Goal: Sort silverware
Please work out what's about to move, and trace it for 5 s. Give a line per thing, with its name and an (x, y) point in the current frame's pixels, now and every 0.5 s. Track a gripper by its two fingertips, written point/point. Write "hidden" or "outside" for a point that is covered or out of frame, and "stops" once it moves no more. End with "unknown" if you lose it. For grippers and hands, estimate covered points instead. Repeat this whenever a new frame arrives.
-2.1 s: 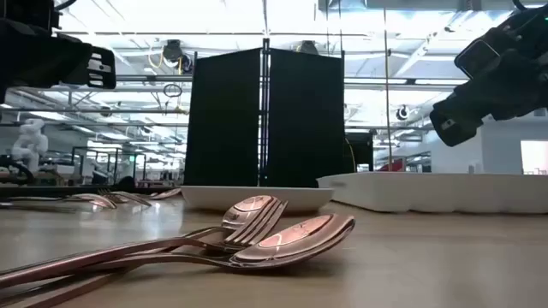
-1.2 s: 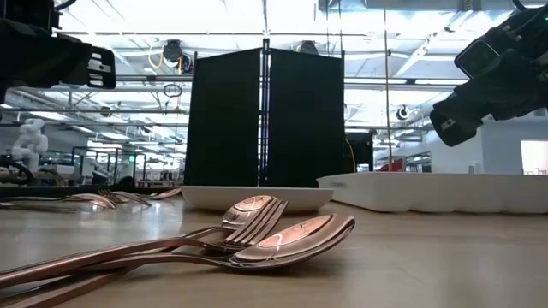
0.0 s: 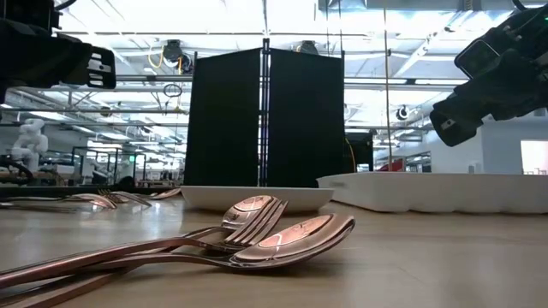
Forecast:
robot's left gripper: (86, 53)/(69, 49) (86, 53)/(70, 49) outside outside outside outside (190, 13)/(184, 4) (195, 82)/(195, 79) (166, 90)/(168, 88) (164, 102)/(170, 97) (165, 99)/(173, 93)
robot's right gripper: (451, 94)/(434, 108) (451, 94)/(434, 108) (435, 79)/(422, 96) (392, 61)/(388, 79) (381, 62)/(387, 83) (469, 66)/(482, 85) (513, 104)/(530, 119) (337, 103)/(349, 116) (269, 139)/(279, 147) (253, 170)/(265, 174) (253, 195)/(265, 197)

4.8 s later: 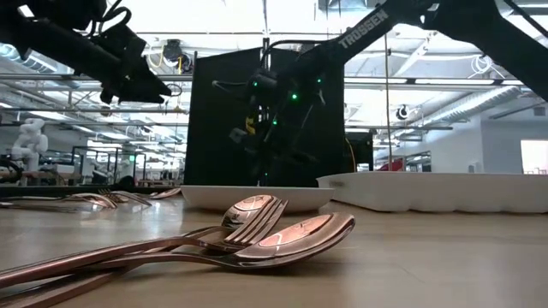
copper utensil: hidden hidden hidden (264, 158) (347, 162) (431, 165) (481, 167) hidden hidden hidden hidden
robot's left gripper: (165, 100)/(172, 94) (165, 99)/(173, 93) (165, 99)/(172, 93) (166, 97)/(173, 91) (169, 92)/(176, 85) (169, 92)/(176, 85) (169, 92)/(176, 85) (169, 92)/(176, 86) (170, 90)/(177, 84) (171, 89)/(178, 82) (156, 124)/(165, 123)
robot's right gripper: (251, 188)/(263, 191) (258, 197)/(268, 198) (264, 200)/(266, 200) (259, 156)/(261, 157) (345, 117)/(347, 117) (444, 150)/(446, 150) (472, 181)/(475, 181) (467, 186)/(479, 183) (416, 155)/(429, 155) (288, 79)/(295, 88) (280, 101)/(286, 109)

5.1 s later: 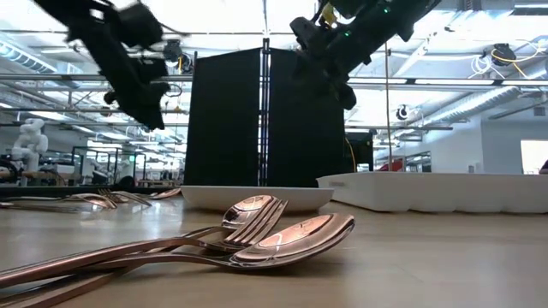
robot's left gripper: (154, 131)/(162, 133) (129, 184)/(137, 184) (125, 190)/(131, 190) (125, 198)/(129, 200) (127, 198)/(128, 199) (125, 195)/(125, 195) (138, 182)/(139, 182) (132, 183)/(133, 184) (137, 187)/(139, 189) (132, 196)/(134, 198) (136, 195)/(136, 196)
robot's right gripper: (280, 101)/(286, 108) (285, 105)/(290, 110) (290, 110)/(294, 115) stops

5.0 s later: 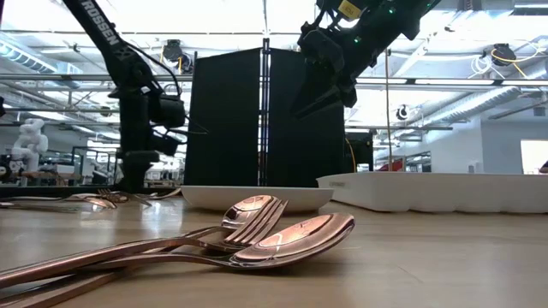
robot's left gripper: (136, 195)/(136, 196) (143, 192)/(143, 192) (145, 192)/(145, 192) (148, 190)/(148, 190) (146, 188)/(148, 188) (149, 192)/(152, 194) (149, 192)/(150, 193) (152, 192)/(156, 193) (130, 192)/(136, 195) (128, 195)/(133, 196) (140, 196)/(143, 197)

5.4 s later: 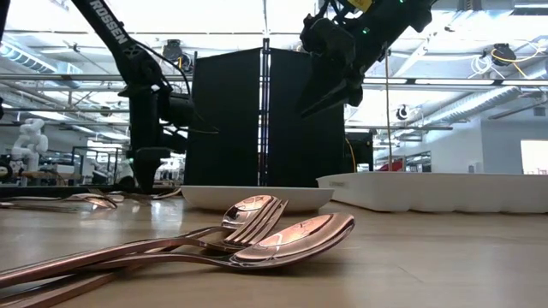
robot's left gripper: (146, 195)/(146, 195) (160, 194)/(160, 194) (172, 200)/(172, 200) (182, 201)/(182, 201) (211, 193)/(211, 193) (182, 154)/(182, 154) (153, 173)/(153, 174) (130, 186)/(129, 189) (126, 193)/(126, 193) stops
robot's right gripper: (296, 112)/(300, 117) (296, 113)/(300, 117) (288, 108)/(293, 112) (287, 110)/(292, 113) (288, 112)/(293, 115) (289, 114)/(293, 117) (282, 127)/(286, 130) (283, 154)/(287, 155) stops

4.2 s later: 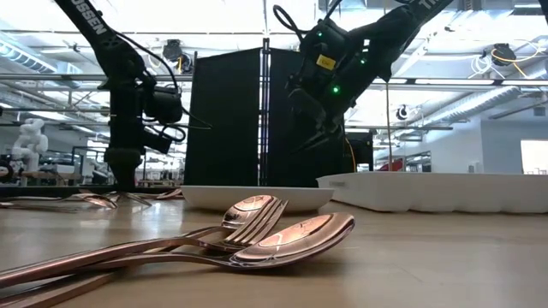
robot's right gripper: (282, 153)/(287, 155) (283, 153)/(287, 155) (283, 153)/(287, 155) (283, 153)/(287, 155) (273, 143)/(278, 145) (258, 125)/(262, 130) (215, 138)/(221, 142) (190, 154)/(196, 157) (183, 181)/(190, 181) (195, 166)/(200, 165) (211, 169)/(215, 169)

